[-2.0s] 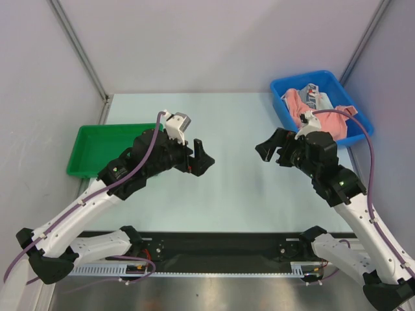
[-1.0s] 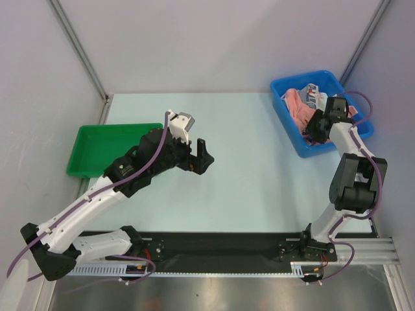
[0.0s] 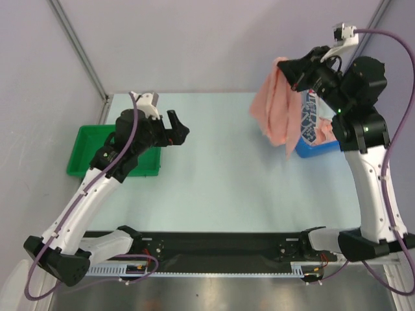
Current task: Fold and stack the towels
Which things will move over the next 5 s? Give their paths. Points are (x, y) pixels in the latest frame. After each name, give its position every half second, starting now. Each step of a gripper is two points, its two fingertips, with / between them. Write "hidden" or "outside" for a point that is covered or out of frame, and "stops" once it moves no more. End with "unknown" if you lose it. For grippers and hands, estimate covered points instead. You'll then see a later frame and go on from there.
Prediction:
pink towel with dark stripe: (278, 108) (225, 174) (214, 187) (214, 187) (214, 187) (214, 187) (218, 177) (225, 119) (235, 118) (233, 122) (224, 112)
robot's left gripper: (167, 130)/(188, 130) (164, 150)/(184, 148) (212, 135)/(228, 140) (230, 139)/(242, 146) (235, 143)/(247, 150) (242, 144)/(244, 145) (234, 119)/(234, 119) (186, 52)/(186, 52) (176, 71)/(176, 71) (180, 56)/(180, 56) (188, 44)/(188, 44)
robot's right gripper: (280, 62)/(280, 62) (237, 203)/(241, 202) (252, 189)/(257, 190) (253, 198)/(257, 199) (251, 197)/(254, 198) (249, 196)/(249, 196) (260, 151)/(260, 151) (291, 83)/(291, 83) (313, 81)/(313, 81) (300, 52)/(300, 52) (261, 32)/(261, 32)

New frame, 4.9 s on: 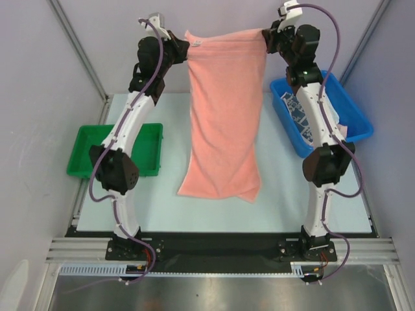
pink towel with dark stripe: (224, 113) (218, 103) (204, 123) (182, 158) (182, 161) (185, 172) (185, 172) (185, 172) (185, 172) (187, 171) (194, 158)
robot's left gripper: (188, 42)/(188, 42) (183, 43)/(183, 43) (179, 49)/(179, 49) (143, 77)/(143, 77) (192, 75)/(192, 75) (201, 107)/(201, 107) (191, 109)/(191, 109) (191, 113)/(191, 113) (191, 112)/(191, 112) (189, 117)/(189, 117) (181, 90)/(181, 90)
robot's right gripper: (263, 30)/(263, 30) (256, 34)/(256, 34) (262, 37)/(262, 37) (358, 63)/(358, 63) (240, 110)/(245, 107) (219, 152)/(224, 149) (181, 145)/(185, 143) (183, 149)/(188, 145) (185, 152)/(191, 148) (192, 150)/(192, 150) (233, 115)/(233, 115)

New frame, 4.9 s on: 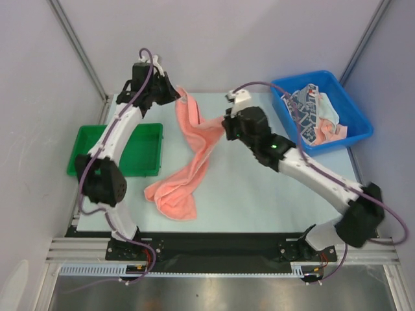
pink towel with dark stripe: (189, 162) (209, 150) (227, 142) (232, 133) (233, 123) (235, 114) (232, 146) (220, 156) (215, 150) (211, 146) (210, 157)
robot's left gripper: (180, 96)/(180, 96) (175, 98)/(175, 98) (162, 89)/(162, 89) (174, 53)/(174, 53) (175, 54)/(175, 54) (151, 78)/(151, 78) (158, 68)/(158, 68) (178, 69)/(178, 69) (186, 65)/(186, 65) (184, 100)/(184, 100) (178, 126)/(178, 126)
robot's right gripper: (222, 123)/(222, 123) (279, 115)/(279, 115) (309, 106)/(309, 106) (272, 50)/(272, 50) (269, 43)/(269, 43) (319, 86)/(319, 86) (322, 75)/(322, 75) (262, 67)/(262, 67) (254, 68)/(254, 68) (251, 98)/(251, 98) (244, 134)/(244, 134)

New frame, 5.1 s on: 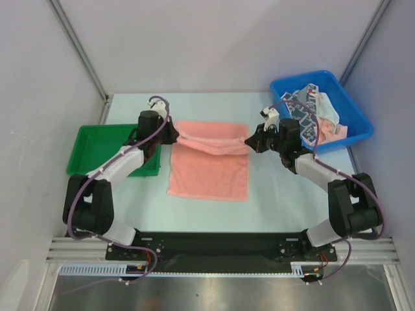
robot's left gripper: (178, 134)/(178, 134) (179, 158)/(181, 158) (172, 160)/(184, 160) (181, 152)/(193, 154) (180, 155)/(191, 157) (178, 152)/(190, 154) (178, 157)/(188, 158) (180, 160)/(180, 160) (163, 177)/(173, 178) (169, 177)/(180, 176) (168, 189)/(178, 188)
robot's right gripper: (246, 141)/(246, 141) (245, 169)/(246, 168) (250, 170)/(253, 170) (240, 169)/(246, 168) (237, 175)/(244, 173) (241, 175)/(248, 172) (242, 175)/(249, 172) (248, 174)/(248, 174) (250, 191)/(252, 190) (250, 187)/(254, 186) (246, 192)/(247, 192)

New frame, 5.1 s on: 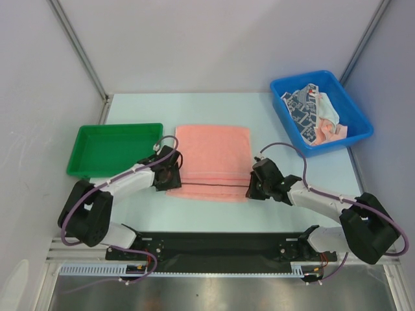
robot's left gripper: (167, 188)/(178, 186) (171, 186)/(183, 183) (168, 190)/(179, 188) (171, 190)/(178, 188) (171, 191)/(175, 190) (173, 190)/(173, 190) (175, 181)/(175, 181) (174, 183)/(174, 183) (164, 180)/(164, 180) (162, 193)/(162, 193) (177, 195)/(177, 195)
robot's right gripper: (246, 195)/(247, 195) (256, 196)/(256, 197) (259, 189)/(264, 190) (254, 187)/(258, 188) (252, 191)/(256, 192) (251, 191)/(254, 191) (251, 189)/(251, 189) (249, 186)/(249, 186) (242, 190)/(242, 190) (242, 200)/(242, 200) (261, 189)/(261, 189)

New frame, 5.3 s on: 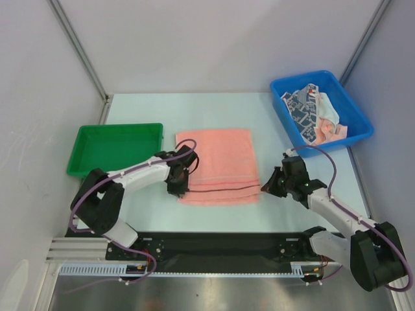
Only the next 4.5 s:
pink towel with dark stripe: (218, 167) (217, 172) (216, 175) stops
robot's left gripper: (181, 196)/(181, 196) (177, 194)/(177, 194) (175, 205)/(175, 205) (178, 213)/(178, 213) (172, 215)/(182, 214) (168, 141)/(183, 142) (166, 138)/(179, 140) (169, 139)/(180, 141) (168, 138)/(179, 141) (170, 142)/(180, 144)
robot's right gripper: (262, 189)/(262, 189) (253, 193)/(253, 193) (261, 203)/(261, 203) (264, 205)/(264, 205) (263, 203)/(270, 206) (242, 141)/(255, 141) (246, 129)/(253, 129) (242, 137)/(250, 139) (246, 139)/(246, 139) (246, 139)/(246, 139)

